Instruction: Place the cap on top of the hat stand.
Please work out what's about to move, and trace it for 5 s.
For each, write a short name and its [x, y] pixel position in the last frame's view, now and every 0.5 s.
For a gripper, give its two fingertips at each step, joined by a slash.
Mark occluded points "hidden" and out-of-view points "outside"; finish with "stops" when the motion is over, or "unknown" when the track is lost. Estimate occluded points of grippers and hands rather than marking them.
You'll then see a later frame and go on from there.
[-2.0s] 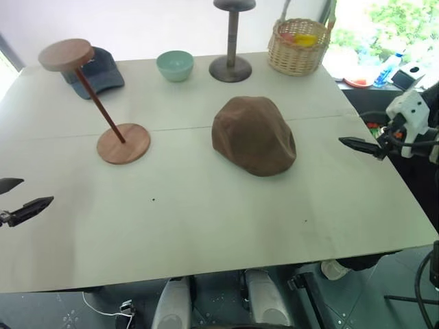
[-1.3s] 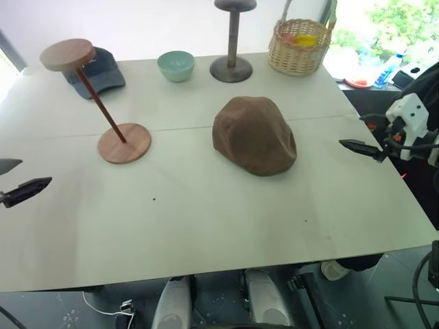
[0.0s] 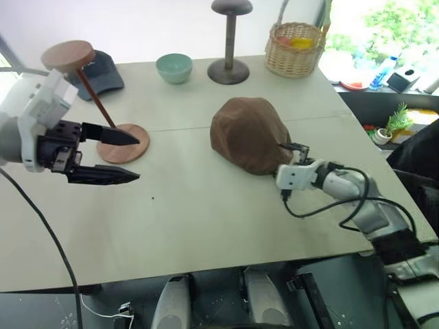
brown flat cap: [252, 136] [248, 133] [247, 126] [160, 34] [38, 16] [81, 5] [33, 22] [34, 46] [54, 61] [66, 78] [76, 79]
wooden hat stand: [97, 102] [97, 102] [97, 102] [90, 104] [72, 107] [86, 104] [81, 106] [81, 106] [81, 106] [81, 106] [89, 103]
left gripper: [141, 142]/[140, 176] [141, 138]/[144, 173] [134, 129]/[141, 162] [34, 99]/[31, 105] outside outside outside outside outside outside [46, 87]/[82, 117]
right gripper: [277, 144]/[271, 173] [265, 142]/[264, 162] [265, 138]/[268, 145] [195, 29]/[195, 36] [60, 7]/[62, 16] [94, 0]/[95, 2] [48, 11]/[50, 19] [51, 32]/[52, 41] [83, 43]/[86, 63] [91, 45]/[97, 91] [179, 86]/[182, 130]

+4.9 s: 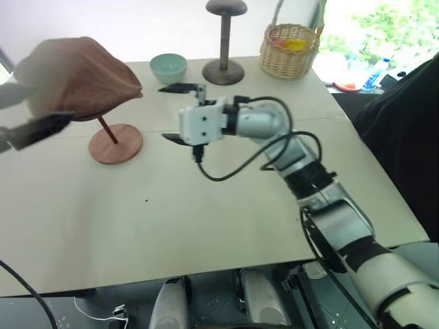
brown flat cap: [74, 79] [84, 78] [85, 75] [82, 71] [79, 67] [69, 69] [72, 78] [80, 83] [81, 83] [80, 84] [78, 86]
left gripper: [38, 88]/[75, 114] [77, 84]/[108, 127] [98, 85]/[123, 122] [102, 75]/[124, 104] [105, 64]/[125, 86] [75, 75]/[83, 90] [56, 85]/[71, 112] [50, 91]/[72, 122] [44, 97]/[67, 123] [38, 108]/[62, 133] [31, 120]/[57, 144]
right gripper: [158, 90]/[161, 134] [262, 73]/[265, 110] [273, 62]/[274, 95] [271, 64]/[271, 97] [270, 66]/[269, 100] [267, 64]/[266, 98] [262, 63]/[262, 98] [258, 61]/[257, 94] [259, 59]/[257, 90] [262, 59]/[260, 90] [264, 59]/[262, 90]

